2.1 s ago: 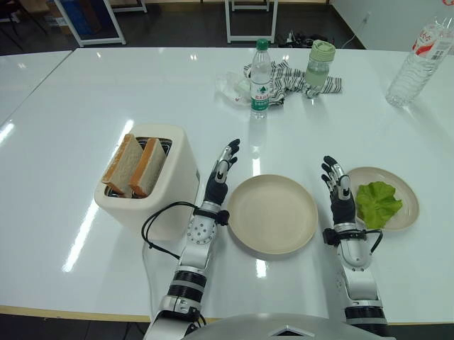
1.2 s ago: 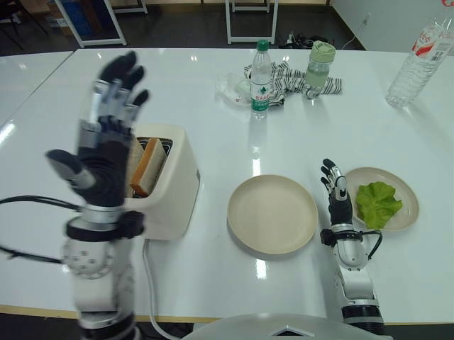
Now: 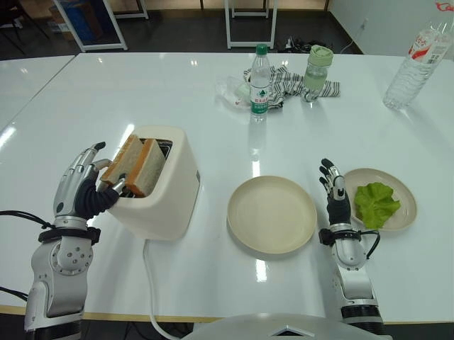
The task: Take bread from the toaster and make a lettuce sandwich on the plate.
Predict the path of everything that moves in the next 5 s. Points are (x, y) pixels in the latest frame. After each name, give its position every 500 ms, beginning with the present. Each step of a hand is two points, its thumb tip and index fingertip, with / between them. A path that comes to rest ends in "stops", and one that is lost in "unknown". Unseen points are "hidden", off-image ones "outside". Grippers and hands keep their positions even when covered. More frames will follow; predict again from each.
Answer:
white bread slice: (125, 168) (111, 142) (198, 84) (243, 144) (273, 218) (280, 226) (275, 225) stops
green lettuce leaf: (377, 204) (377, 204) (377, 204) (377, 204) (377, 204) (377, 204) (377, 204) (377, 204) (390, 198) (398, 194) (362, 194)
small beige plate: (379, 198) (379, 198) (379, 198) (379, 198) (379, 198) (379, 198) (379, 198) (378, 198) (392, 196) (402, 197) (400, 200)
left robot hand: (123, 176)/(110, 163) (102, 149)/(87, 138) (171, 109)/(153, 88) (223, 154)/(211, 137) (263, 209)/(259, 198) (272, 215)/(268, 191) (264, 196)/(256, 144) (238, 182)/(248, 149) (235, 181)/(248, 152) stops
right robot hand: (339, 178)/(324, 159) (339, 178)/(324, 160) (340, 178)/(325, 161) (365, 175)/(349, 158) (390, 171)/(373, 154) (387, 171)/(370, 154) (381, 178)/(372, 159) (377, 212)/(398, 180) (384, 212)/(397, 193) (391, 206)/(394, 197) (366, 204)/(366, 193)

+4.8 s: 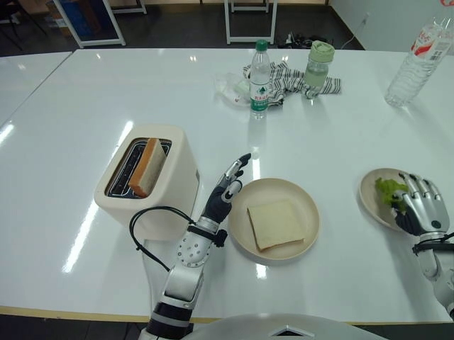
white bread slice: (148, 169) (148, 169) (148, 169) (148, 169) (148, 169) (148, 169) (148, 169) (150, 169) (150, 163) (145, 98) (247, 139)
green lettuce leaf: (394, 194) (315, 195) (272, 204) (276, 212) stops
left robot hand: (238, 183)/(250, 154) (238, 183)/(249, 155) (238, 183)/(249, 157) (239, 184)/(249, 159) (239, 185)/(249, 160) (235, 183)/(243, 144) (186, 188)/(167, 151) (154, 189)/(118, 155) (148, 174)/(133, 162) (131, 125)/(112, 110) (217, 143)/(207, 130)
right robot hand: (394, 205)/(394, 194) (324, 204)/(322, 192) (284, 217)/(280, 206) (287, 229)/(282, 218) (272, 259)/(272, 211) (317, 212)/(320, 160) (367, 190)/(352, 150) (399, 178)/(373, 144) (397, 180)/(372, 147) (394, 181)/(371, 148) (401, 180)/(381, 150)

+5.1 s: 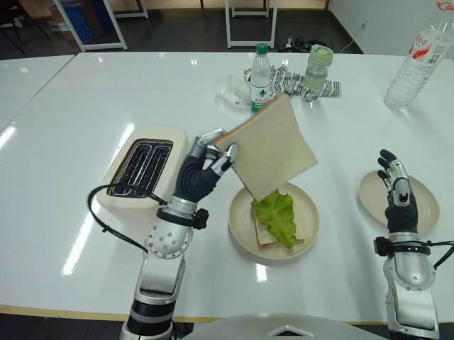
white bread slice: (277, 223) (277, 223) (277, 223) (277, 223) (277, 223) (273, 224) (272, 226) (272, 226) (272, 226) (272, 226) (267, 188)
white bread slice: (267, 147) (278, 187) (281, 208) (281, 213) (280, 215) (276, 217) (274, 219) (276, 218) (277, 217) (277, 217) (270, 181)
green lettuce leaf: (275, 215) (275, 216) (275, 217) (275, 218) (275, 218) (272, 219) (271, 221) (272, 221) (272, 220) (272, 220) (267, 183)
large beige plate: (274, 219) (274, 219) (274, 219) (274, 219) (272, 219) (269, 219) (268, 219) (267, 220) (267, 220) (267, 220) (261, 184)
left robot hand: (235, 146)/(226, 134) (256, 177)/(249, 167) (263, 193)/(257, 185) (265, 198)/(260, 189) (265, 198)/(260, 190) (262, 201)/(257, 192) (265, 186)/(259, 140) (255, 191)/(254, 153) (215, 277)/(222, 263) (221, 279)/(226, 266) (243, 237)/(246, 226)
right robot hand: (402, 180)/(383, 151) (405, 183)/(388, 155) (404, 185)/(387, 157) (340, 214)/(335, 166) (267, 272)/(262, 220) (263, 272)/(261, 225) (261, 273)/(259, 228) (270, 255)/(267, 192) (326, 236)/(320, 225) (285, 300)/(279, 288) (283, 233)/(282, 224)

